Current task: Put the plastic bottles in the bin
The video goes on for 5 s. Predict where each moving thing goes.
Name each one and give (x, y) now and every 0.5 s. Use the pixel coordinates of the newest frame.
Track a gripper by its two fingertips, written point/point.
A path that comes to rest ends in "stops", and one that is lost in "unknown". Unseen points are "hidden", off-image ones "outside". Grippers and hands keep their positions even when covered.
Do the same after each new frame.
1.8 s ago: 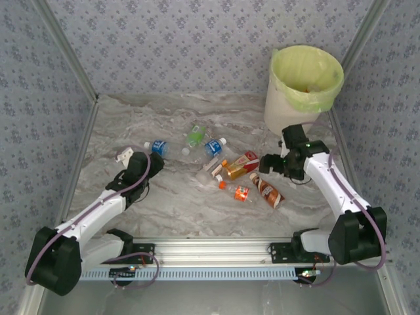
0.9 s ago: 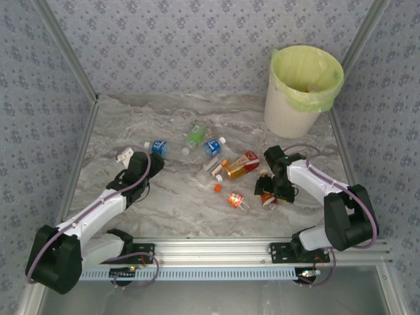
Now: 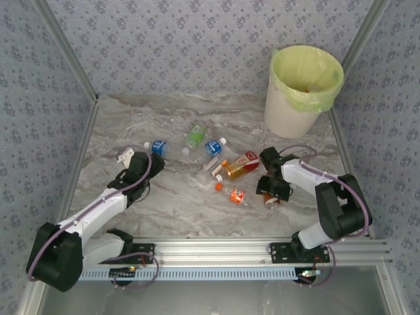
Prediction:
brown-label bottle: (270, 189) (270, 178) (275, 150) (271, 94) (300, 63) (314, 66) hidden hidden hidden hidden hidden
robot's left gripper: (138, 172)/(155, 158) (138, 173)/(156, 158) (138, 170)/(156, 156) (135, 167)/(152, 152) (130, 168)/(146, 153) (127, 174)/(143, 158) (130, 169)/(148, 154) (133, 151)/(152, 139) (139, 155)/(153, 136) (146, 152)/(156, 133) (150, 152)/(159, 135)
robot's right gripper: (263, 194)/(279, 198) (264, 182)/(277, 185) (266, 152)/(279, 155) (260, 97)/(274, 99) (296, 55)/(309, 59) (307, 61)/(324, 67) (300, 65)/(326, 73) (293, 83)/(319, 91) (292, 105)/(316, 116) (299, 115)/(319, 129) (293, 115)/(314, 128)

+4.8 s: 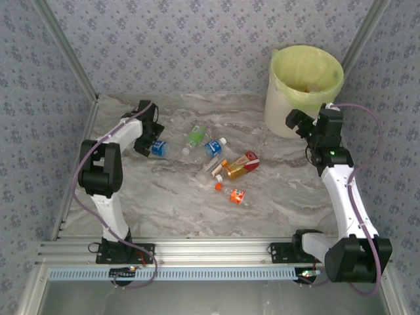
blue-label water bottle: (165, 150) (167, 150) (168, 149) (166, 141) (180, 141) (190, 138) (194, 137) (207, 136) (243, 99) (279, 62) (306, 57)
robot's left gripper: (148, 151)/(157, 134) (154, 155)/(161, 141) (155, 154)/(161, 142) (148, 138)/(158, 128) (168, 129)/(180, 123) (178, 122)/(189, 117) (185, 123)/(195, 119) (171, 121)/(188, 114) (145, 138)/(164, 128) (140, 148)/(160, 138) (140, 150)/(160, 139)
robot's right gripper: (294, 115)/(315, 128) (291, 117)/(312, 129) (274, 121)/(296, 128) (237, 129)/(257, 132) (204, 139)/(220, 139) (187, 141)/(201, 140) (184, 145)/(191, 144) (198, 147)/(206, 145) (227, 124)/(238, 123) (265, 73)/(279, 75) (294, 65)/(308, 70)

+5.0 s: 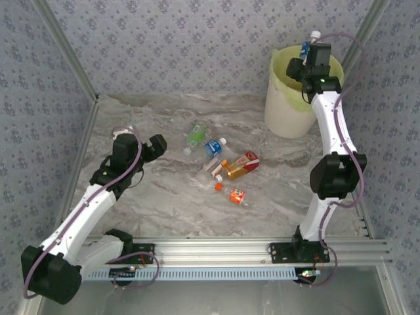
blue-label water bottle: (306, 57) (299, 84) hidden (295, 87) stops
green-label bottle: (196, 138) (196, 138) (196, 138) (196, 138) (196, 138) (196, 138) (196, 137) (193, 128) (200, 125) (206, 123) (211, 125)
robot's left gripper: (140, 150)/(160, 139) (142, 151)/(161, 141) (148, 156)/(168, 146) (162, 148)/(181, 140) (176, 141)/(194, 137) (188, 139)/(204, 141) (189, 141)/(199, 144) (185, 132)/(196, 135) (193, 131)/(204, 135) (197, 127)/(208, 132) (203, 128)/(213, 135)
robot's right gripper: (294, 65)/(308, 69) (294, 70)/(315, 75) (292, 70)/(315, 78) (270, 101)/(294, 105) (270, 107)/(295, 112) (271, 108)/(296, 113) (270, 109)/(296, 114) (259, 113)/(281, 119) (239, 112)/(256, 120) (219, 109)/(231, 118) (208, 108)/(217, 116)

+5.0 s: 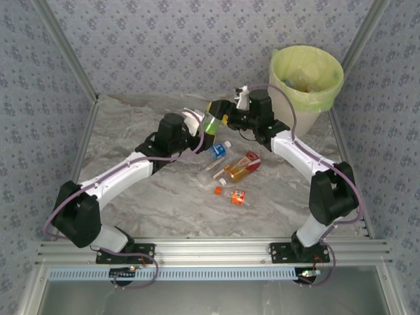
green-label bottle: (211, 125) (214, 127) (240, 107) (265, 87) (292, 59) (302, 63) (300, 76) (299, 81) stops
robot's left gripper: (203, 128)/(213, 135) (200, 129)/(216, 138) (184, 128)/(204, 136) (166, 132)/(189, 136) (152, 149)/(174, 147) (152, 154)/(174, 151) (154, 156)/(176, 153) (166, 155)/(187, 152) stops
robot's right gripper: (208, 108)/(217, 116) (214, 110)/(220, 115) (245, 100)/(253, 105) (269, 69)/(280, 72) (294, 35)/(308, 37) (302, 46)/(316, 49) (301, 54)/(323, 61) (296, 82)/(319, 93) (260, 128)/(280, 140) (245, 149)/(263, 165) (240, 158)/(256, 173)

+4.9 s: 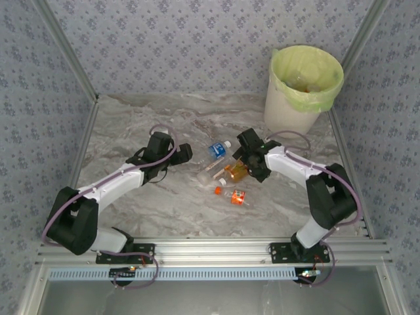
amber bottle with red label: (241, 168) (247, 167) (253, 167) (259, 141) (266, 115) (277, 87) (305, 50) (295, 68) (291, 70) stops
robot's left gripper: (167, 156)/(187, 150) (166, 156)/(186, 150) (166, 157)/(186, 151) (166, 158)/(187, 152) (167, 155)/(188, 149) (160, 153)/(180, 145) (154, 156)/(174, 147) (154, 159)/(174, 151) (155, 162)/(176, 155) (160, 158)/(180, 150) (159, 158)/(178, 147)
robot's right gripper: (241, 158)/(257, 174) (245, 153)/(257, 167) (257, 153)/(265, 164) (263, 146)/(272, 156) (258, 114)/(270, 121) (281, 63)/(294, 70) (317, 28)/(330, 38) (303, 43)/(323, 56) (304, 69)/(329, 82) (263, 126)/(288, 120) (227, 192)/(238, 171)

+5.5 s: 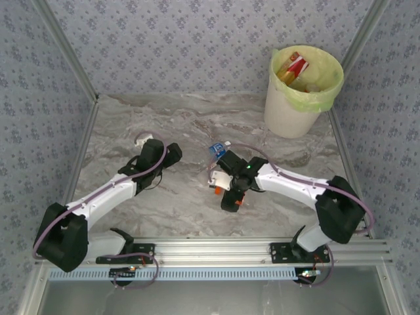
orange-cap bottle with orange label: (234, 196) (234, 196) (236, 195) (243, 181) (253, 160) (267, 120) (281, 79) hidden hidden hidden (312, 81)
robot's left gripper: (156, 160)/(175, 149) (154, 160)/(174, 150) (154, 161)/(173, 150) (154, 160)/(174, 151) (153, 154)/(174, 147) (155, 152)/(177, 147) (158, 153)/(179, 148) (158, 152)/(179, 147) (163, 156)/(184, 152) (165, 172)/(186, 166) (173, 178)/(194, 171)
robot's right gripper: (227, 205)/(233, 183) (232, 205)/(238, 190) (235, 202)/(239, 191) (240, 190)/(245, 180) (245, 164)/(252, 157) (253, 127)/(263, 124) (282, 69)/(293, 70) (311, 50)/(330, 57) (304, 63)/(331, 71) (280, 89)/(306, 98) (242, 141)/(260, 155)

